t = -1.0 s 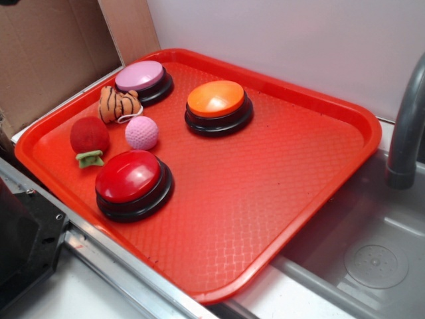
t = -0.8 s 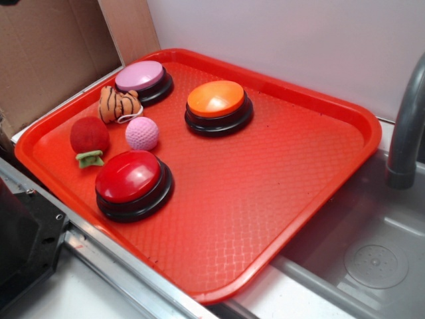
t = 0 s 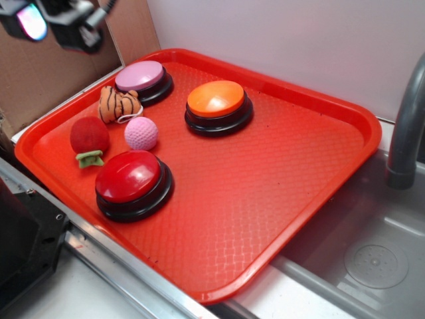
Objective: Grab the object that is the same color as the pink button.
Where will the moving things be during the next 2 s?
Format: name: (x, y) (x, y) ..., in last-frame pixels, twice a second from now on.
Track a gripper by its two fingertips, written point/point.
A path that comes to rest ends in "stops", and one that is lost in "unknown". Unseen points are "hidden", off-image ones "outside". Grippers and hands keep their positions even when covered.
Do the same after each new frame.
pink golf ball: (141, 134) (140, 134) (140, 134) (136, 133) (131, 132)
robot's right gripper: (47, 37)/(93, 45) (103, 89)/(151, 94) (122, 123)/(166, 131) (129, 131)/(164, 138) (128, 123)/(154, 128)

